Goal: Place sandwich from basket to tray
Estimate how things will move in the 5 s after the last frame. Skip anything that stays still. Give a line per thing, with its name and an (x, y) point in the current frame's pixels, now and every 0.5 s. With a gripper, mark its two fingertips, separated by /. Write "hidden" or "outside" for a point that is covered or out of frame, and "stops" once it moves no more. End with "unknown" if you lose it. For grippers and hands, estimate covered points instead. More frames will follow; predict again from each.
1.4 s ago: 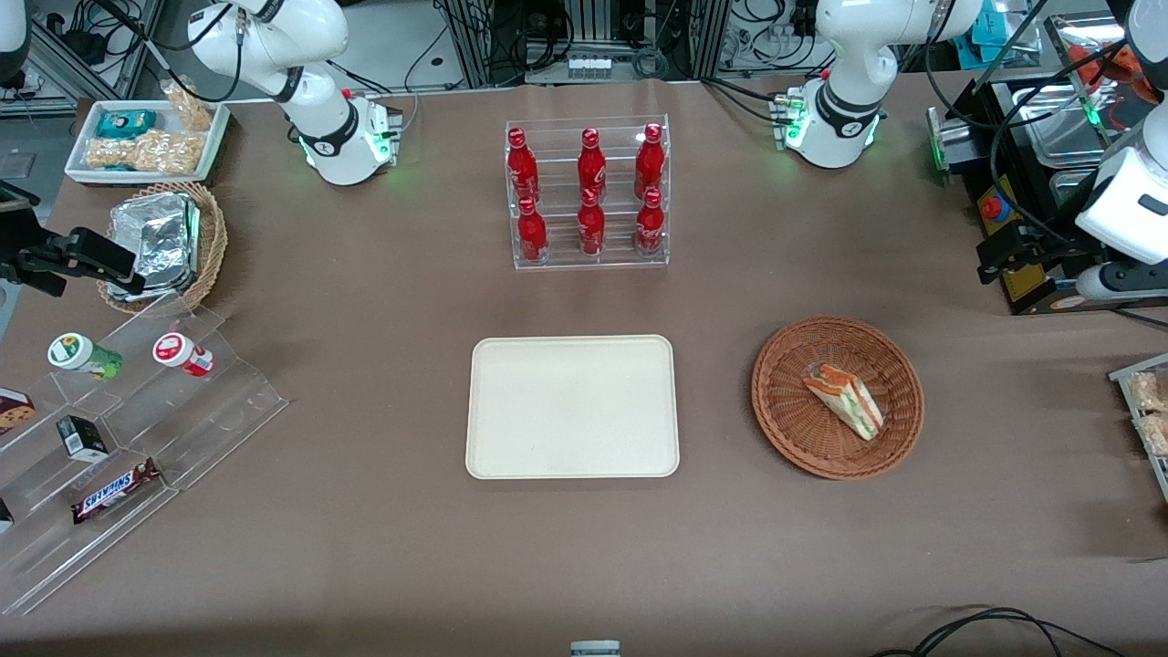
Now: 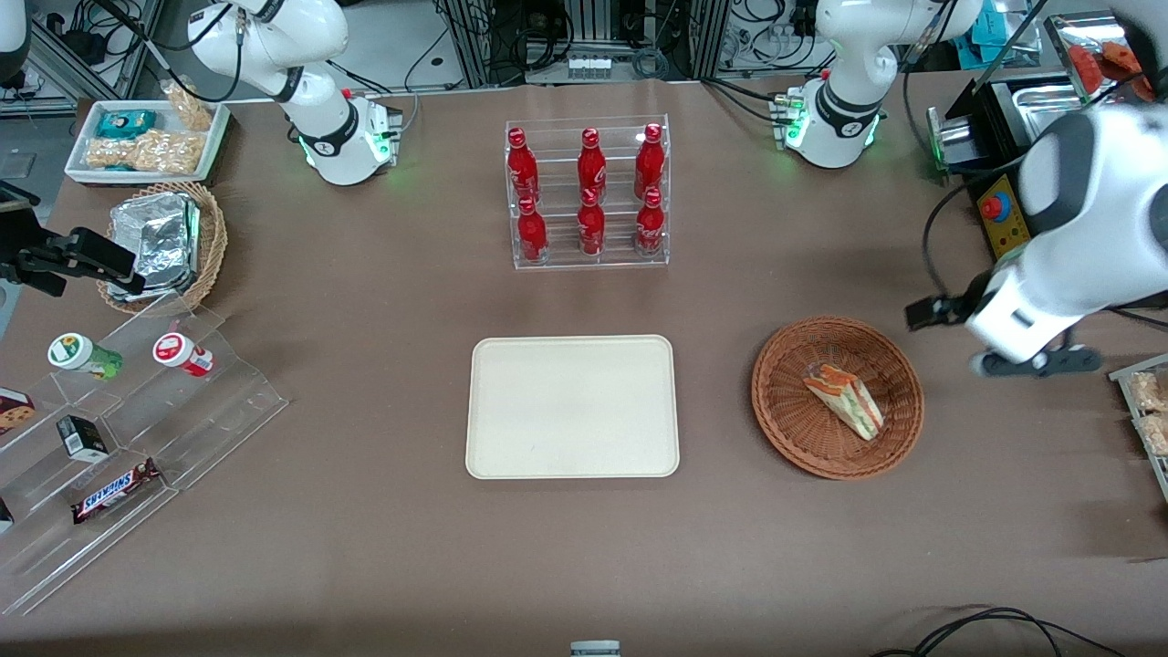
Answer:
triangular sandwich: (845, 400) (845, 400) (845, 400) (846, 393) (848, 382) (770, 403) (690, 420) (644, 416) (597, 411) (571, 409) (571, 409)
gripper: (914, 324)/(977, 320) (859, 374)/(900, 344) (843, 403)/(865, 360) (837, 410)/(853, 379) (851, 381)/(860, 371) (773, 381)/(779, 377) (653, 397)/(660, 395) (579, 392)/(586, 391) (569, 389)/(576, 389) (550, 394)/(580, 390) (585, 354)/(644, 341)

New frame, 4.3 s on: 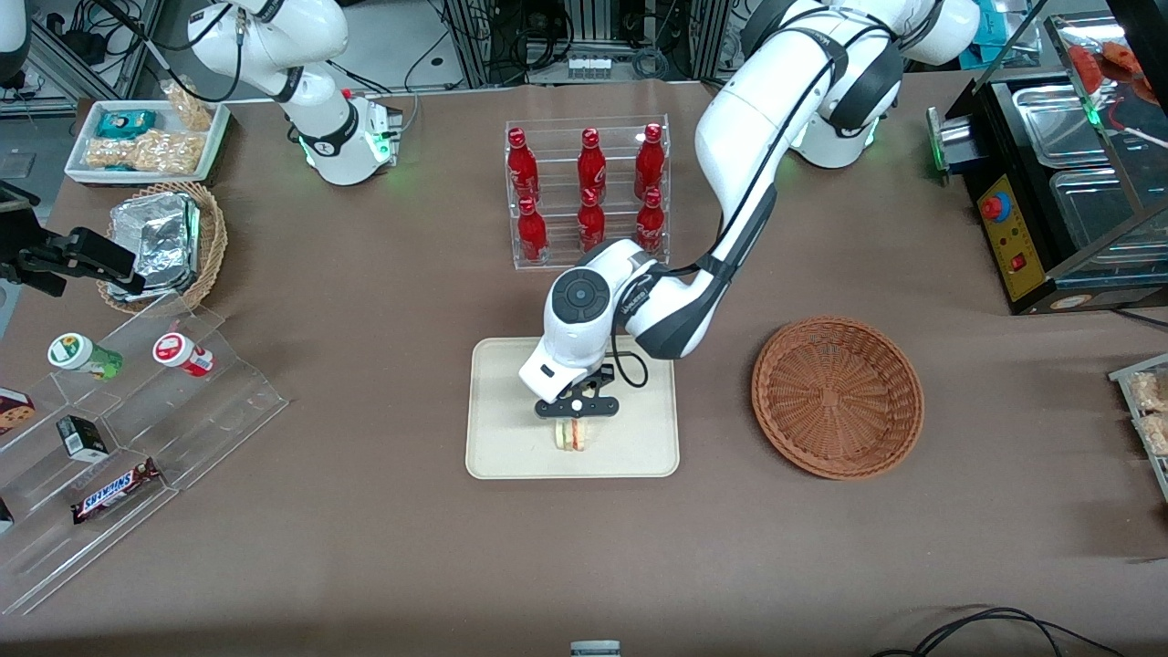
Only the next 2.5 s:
gripper: (563, 393)/(578, 393) (550, 377)/(602, 366) (655, 368)/(713, 346) (794, 358)/(855, 341) (906, 298)/(973, 293) (956, 279)/(1027, 279)

